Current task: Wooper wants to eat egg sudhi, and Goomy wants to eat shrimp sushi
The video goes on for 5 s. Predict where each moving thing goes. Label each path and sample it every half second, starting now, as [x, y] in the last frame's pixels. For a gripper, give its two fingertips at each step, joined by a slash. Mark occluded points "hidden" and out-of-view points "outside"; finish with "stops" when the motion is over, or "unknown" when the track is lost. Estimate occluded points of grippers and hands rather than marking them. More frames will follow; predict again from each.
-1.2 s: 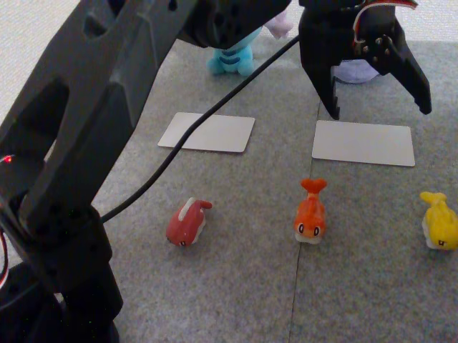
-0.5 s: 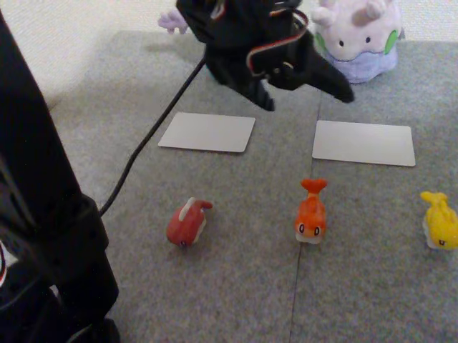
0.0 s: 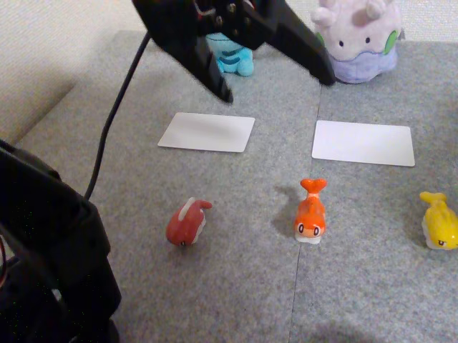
yellow fish-shaped sushi toy: [440, 222] [440, 222] [440, 222] [423, 208] [401, 190] [283, 74] [189, 86] [194, 107] [199, 126] [204, 126] [204, 126]
gripper: [237, 103]/[301, 98] [355, 162]/[438, 158] [391, 206]/outside [400, 240]/[436, 247] [386, 208]/[394, 210] [270, 76]/[276, 76] [185, 112]/[190, 113] [195, 130]/[200, 130] [194, 153]/[213, 154] [190, 112]/[247, 113] [194, 33]/[273, 24]

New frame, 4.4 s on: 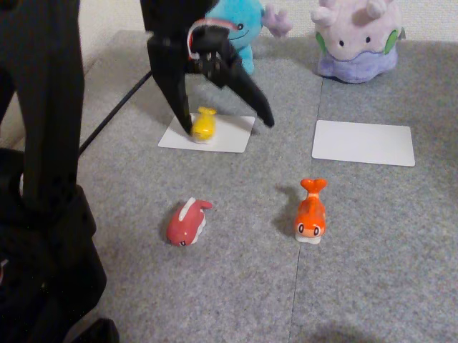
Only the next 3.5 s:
orange fish-shaped sushi toy: [311, 213] [311, 213] [311, 213] [308, 213] [294, 212] [332, 100] [360, 100] [356, 118]
gripper: [196, 138]/[250, 140] [187, 11]/[262, 4] [246, 164]/[329, 169] [264, 246]/[321, 259] [278, 242]/[285, 244] [326, 116]/[333, 117] [355, 118]/[361, 119] [356, 140]/[361, 140]

